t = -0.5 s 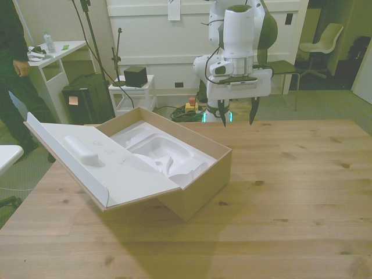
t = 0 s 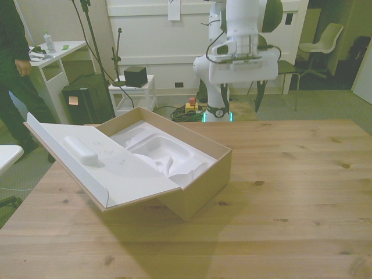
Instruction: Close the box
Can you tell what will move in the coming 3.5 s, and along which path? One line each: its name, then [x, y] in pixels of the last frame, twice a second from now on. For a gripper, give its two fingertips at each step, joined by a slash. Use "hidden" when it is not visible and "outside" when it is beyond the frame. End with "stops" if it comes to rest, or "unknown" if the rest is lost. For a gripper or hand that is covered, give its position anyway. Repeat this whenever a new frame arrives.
cardboard box lid with white lining: [101, 163] [101, 163] [101, 163] [101, 163] [101, 163] [102, 164] [103, 161] [105, 156]
gripper: [230, 112]/[256, 109] [197, 81]/[226, 78] [112, 70]/[138, 68] [35, 66]/[55, 66] [6, 89]/[21, 93] [9, 118]/[24, 125] [25, 143]/[39, 150] [62, 115]/[83, 108]

